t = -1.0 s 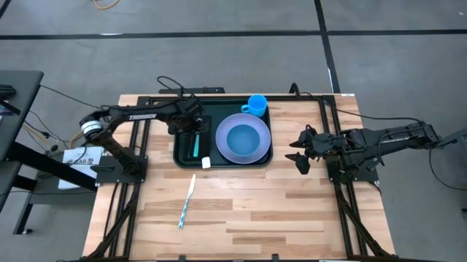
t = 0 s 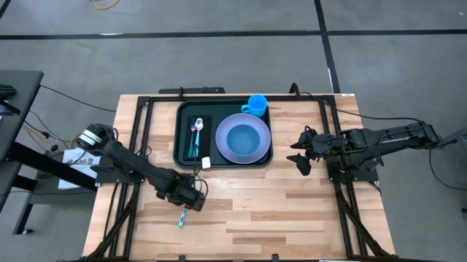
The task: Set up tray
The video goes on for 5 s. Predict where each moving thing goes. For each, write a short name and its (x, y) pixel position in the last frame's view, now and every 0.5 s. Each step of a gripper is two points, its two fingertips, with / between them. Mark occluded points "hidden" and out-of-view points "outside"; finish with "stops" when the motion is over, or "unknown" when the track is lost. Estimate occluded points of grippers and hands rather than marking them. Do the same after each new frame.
knife with light blue handle: (187, 202) (188, 202) (190, 198) (195, 175) (199, 153) (203, 135) stops
robot's left gripper: (184, 203)/(190, 205) (186, 205)/(192, 207) (186, 205)/(190, 206) (192, 201)/(192, 201) (199, 159)/(199, 159) (205, 137)/(205, 137) (205, 140)/(205, 140) (204, 138)/(206, 138) (205, 132)/(209, 132) (208, 109)/(211, 109) (207, 98)/(210, 99)

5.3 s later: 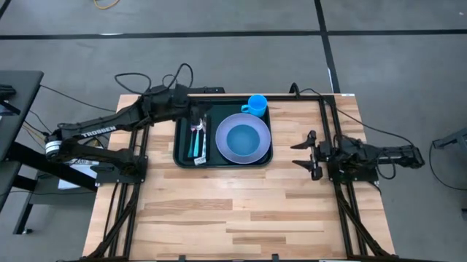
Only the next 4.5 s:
robot's left gripper: (210, 102)/(212, 104) (214, 118)/(215, 120) (190, 153)/(190, 157) (178, 156)/(177, 161) (182, 155)/(181, 159) stops

